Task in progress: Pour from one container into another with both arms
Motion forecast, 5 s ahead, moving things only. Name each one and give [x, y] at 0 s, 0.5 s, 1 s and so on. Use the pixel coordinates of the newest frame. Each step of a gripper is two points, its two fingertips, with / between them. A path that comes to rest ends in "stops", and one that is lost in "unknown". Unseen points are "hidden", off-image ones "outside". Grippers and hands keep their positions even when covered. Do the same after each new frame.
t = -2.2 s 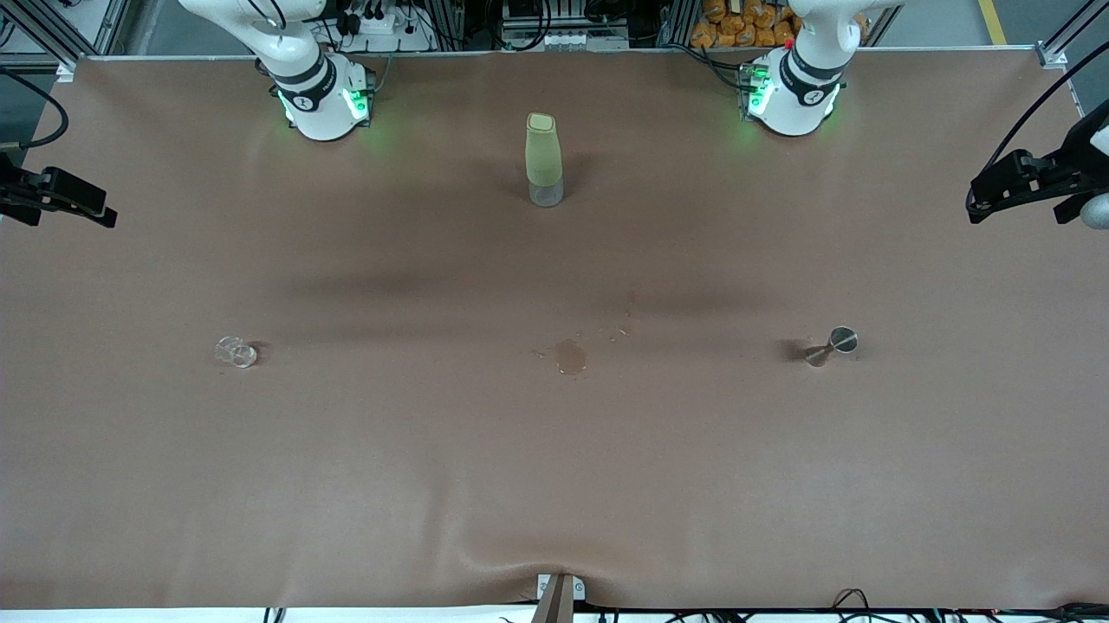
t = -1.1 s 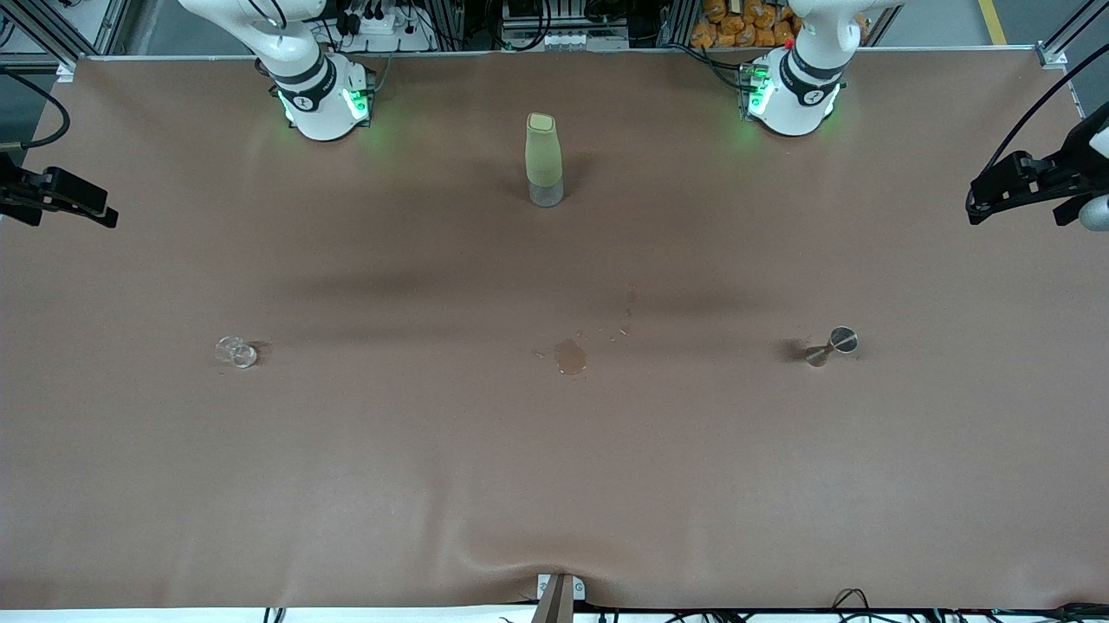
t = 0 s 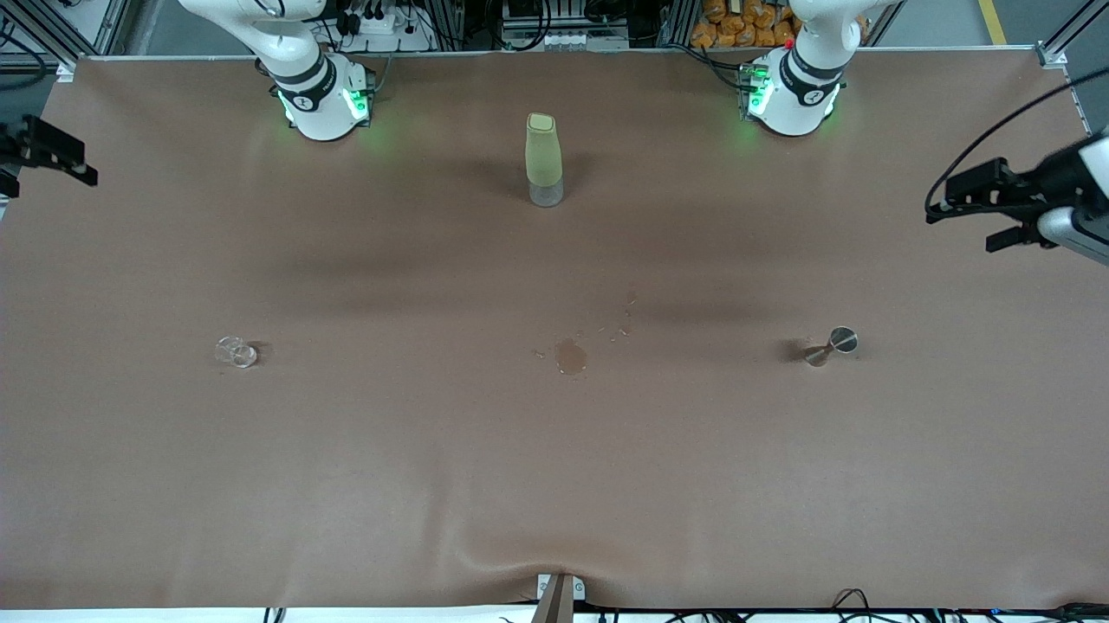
robot's left gripper: [930, 221]/[984, 247] [920, 251]/[960, 288] [908, 277]/[930, 321] [887, 300]/[900, 347] [864, 312]/[874, 359] [836, 321]/[845, 361] [831, 328]/[840, 361] [824, 334]/[832, 364] [824, 340]/[831, 366] [820, 343]/[825, 364] [820, 349]/[822, 359]
robot's right gripper: [20, 190]/[93, 178] outside/[45, 134] outside/[3, 138] outside/[7, 171] [68, 286]/[87, 237] [141, 306]/[155, 262] [151, 334]/[172, 291] [176, 347]/[200, 306] [199, 356]/[221, 316] [211, 359]/[234, 319] [220, 369]/[243, 329]

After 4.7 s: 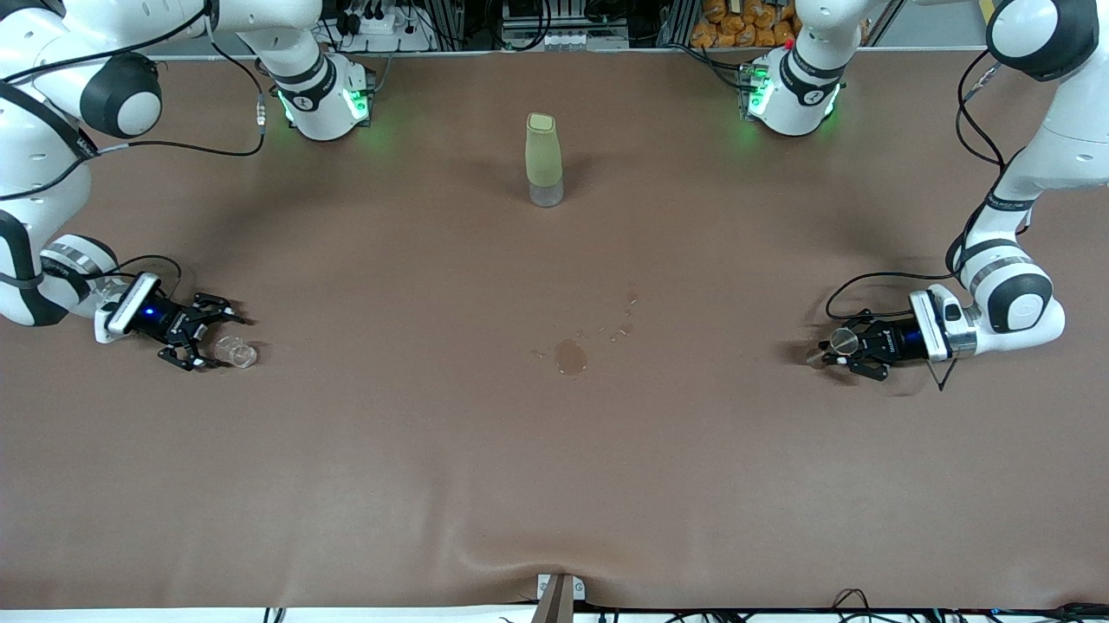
small clear glass: [236, 353] [236, 353] [237, 354] [239, 355] [253, 358] [250, 368] [248, 335] [263, 288] [298, 273] [373, 269] [451, 273]
metal jigger: [832, 348] [809, 349] [740, 347] [658, 345] [597, 338] [561, 336] [541, 333] [526, 329] [522, 329] [514, 331] [509, 333]
robot's left gripper: [820, 348]/[823, 360] [810, 349]/[812, 360] [738, 348]/[738, 359] [651, 343]/[650, 354] [584, 333]/[583, 344] [554, 333]/[554, 345] [534, 328]/[534, 340] [519, 326]/[519, 337] [517, 326]/[516, 338] [504, 328]/[504, 340] [503, 332]/[503, 343]
robot's right gripper: [216, 364]/[239, 324] [226, 375]/[250, 336] [233, 382]/[257, 343] [254, 373]/[262, 360] [276, 373]/[280, 365] [277, 382]/[280, 373] [282, 350]/[285, 340] [300, 298]/[301, 288] [333, 285]/[334, 274] [417, 284]/[419, 273] [493, 284]/[495, 273]

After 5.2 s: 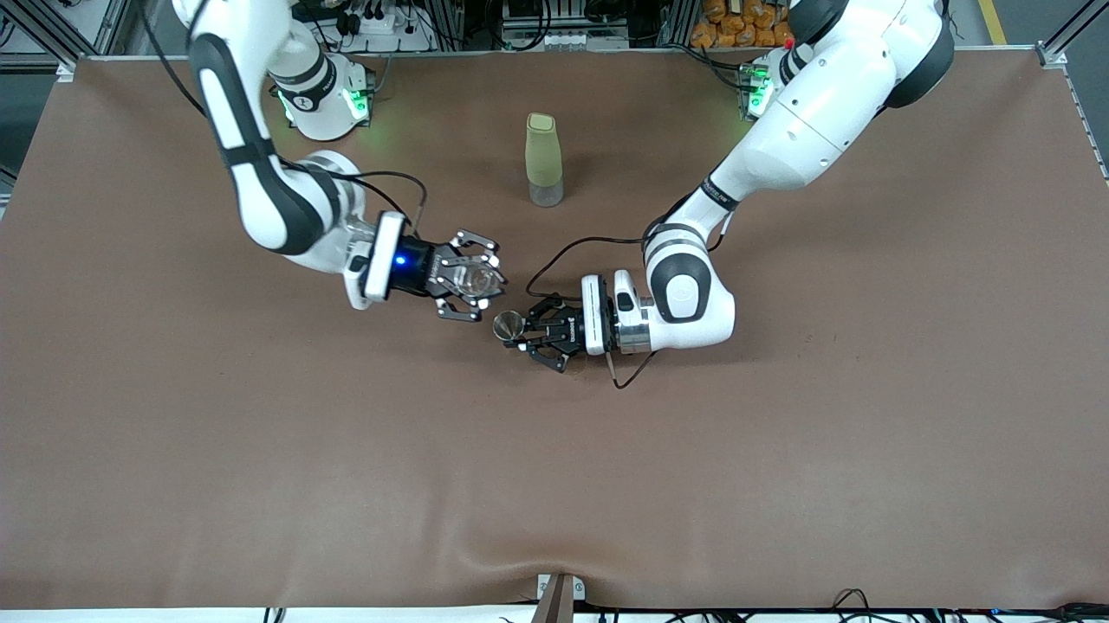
small clear glass: [478, 279] [506, 291] [515, 294] [512, 290] stops
robot's right gripper: [516, 294]/[519, 283] [549, 308]/[552, 299] [554, 310]/[557, 300] [550, 309]/[553, 299] [547, 306]/[550, 296] [549, 303]/[551, 294] [551, 298]/[553, 289] [555, 290]/[556, 282] stops

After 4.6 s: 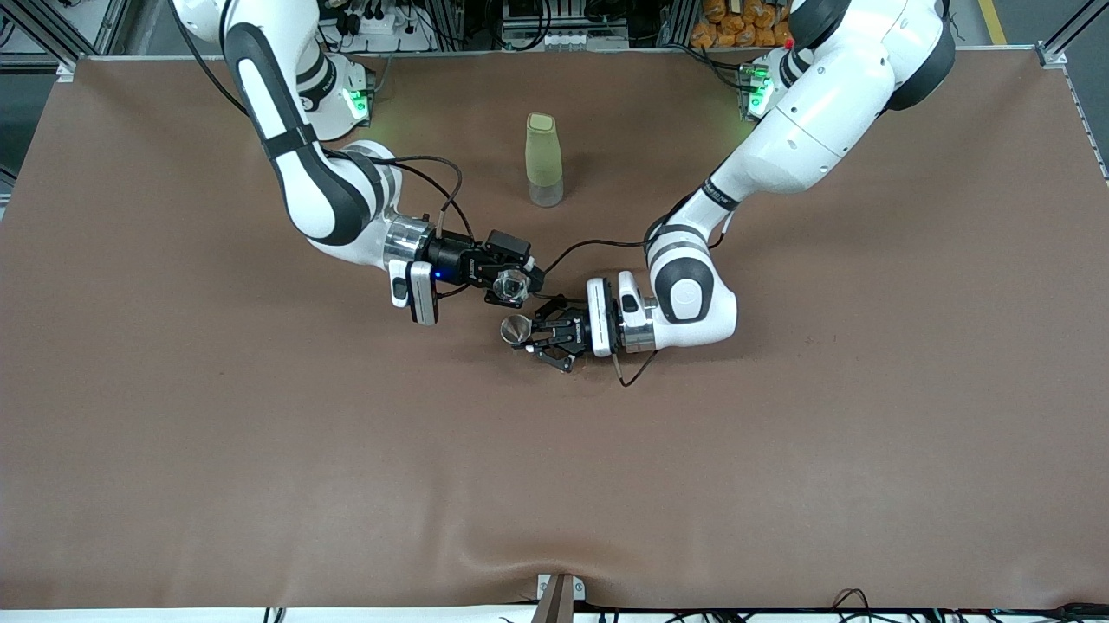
small clear glass: [511, 286] [513, 286] [515, 286] [517, 286] [518, 286] [518, 286] [518, 289] [519, 291] [520, 291] [492, 300] [440, 308]
metal jigger: [515, 336] [515, 336] [515, 336] [517, 335] [518, 334] [518, 334] [520, 334] [520, 334] [523, 336] [546, 354] [594, 375]
robot's left gripper: [510, 334]/[510, 345] [508, 334]/[509, 345] [508, 334]/[508, 345] [509, 333]/[509, 345] [510, 331]/[511, 343] [510, 331]/[511, 343] [511, 331]/[512, 343] [511, 331]/[512, 342] [513, 332]/[514, 344] [528, 345]/[529, 357] [576, 375]/[578, 387]
robot's right gripper: [556, 288]/[557, 281] [559, 287]/[559, 281] [559, 286]/[560, 281] [560, 286]/[560, 281] [561, 287]/[561, 283] [560, 292]/[559, 289] [560, 298]/[560, 296] [563, 298]/[563, 297] [562, 300]/[561, 299] [549, 302]/[550, 297] [487, 315]/[489, 305]

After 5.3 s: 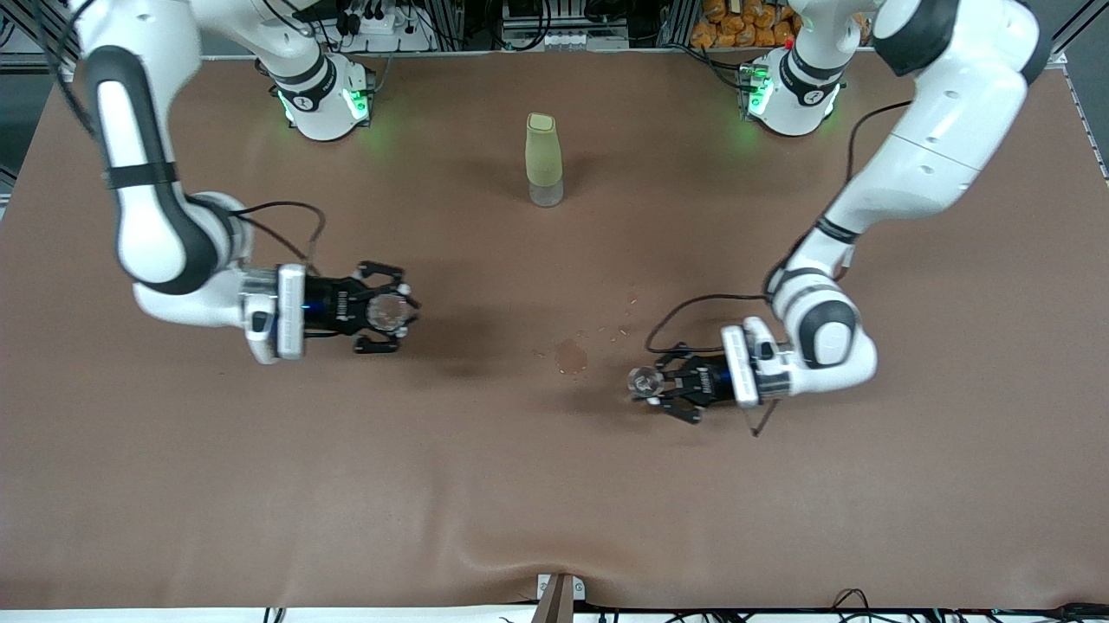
small clear glass: [390, 311] [304, 302] [266, 306] [266, 320] [278, 330] [285, 335] stops
metal jigger: [643, 388] [733, 371] [811, 339] [816, 330] [811, 325] stops
robot's left gripper: [631, 387]/[633, 399] [719, 370]/[720, 382] [804, 334]/[804, 345] [804, 326]/[804, 337] [800, 324]/[799, 334] [809, 308]/[807, 347] [872, 319]/[873, 364] [909, 331]/[912, 373] [924, 340]/[934, 378] [927, 322]/[969, 350] [937, 290]/[1005, 300]
robot's right gripper: [429, 318]/[430, 307] [342, 310]/[342, 300] [298, 316]/[300, 307] [294, 334]/[296, 326] [305, 342]/[306, 334] [311, 344]/[313, 335] [297, 358]/[304, 319] [256, 347]/[256, 302] [167, 308]/[168, 265] [86, 242]/[113, 213] [88, 211]/[146, 202]

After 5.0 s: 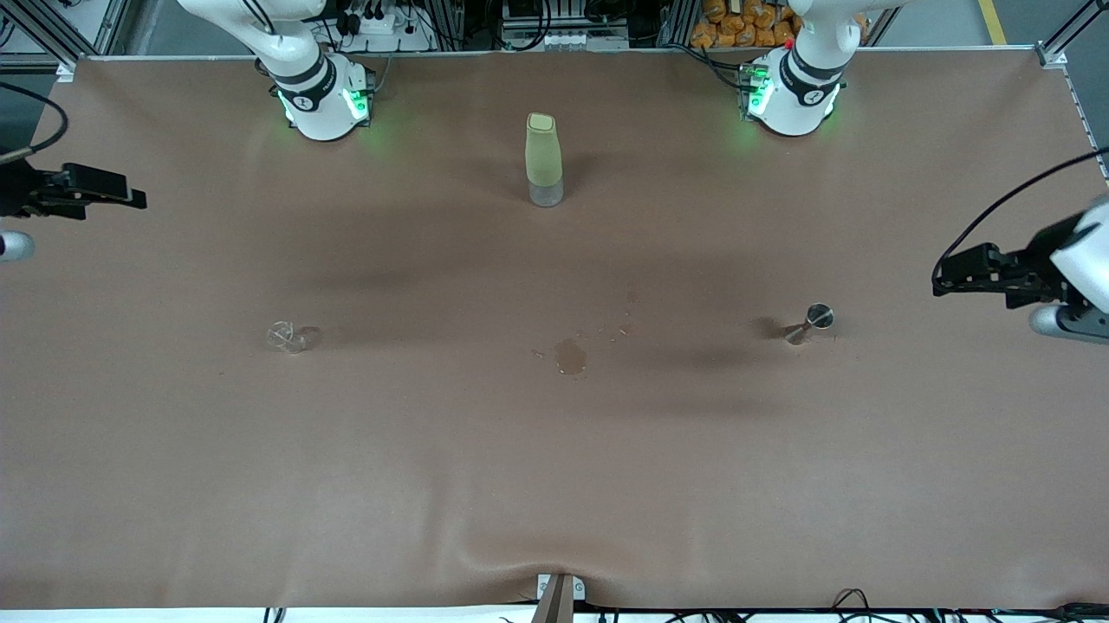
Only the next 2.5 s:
robot's left gripper: [937, 291]/[1004, 303] [960, 274]/[1039, 284] [964, 247]/[1040, 244] [961, 242]/[1037, 236] [954, 240]/[1029, 230] [953, 230]/[1028, 221]
robot's right gripper: [88, 212]/[144, 202] [83, 212]/[146, 212] [76, 225]/[138, 225] [66, 223]/[131, 224] stops

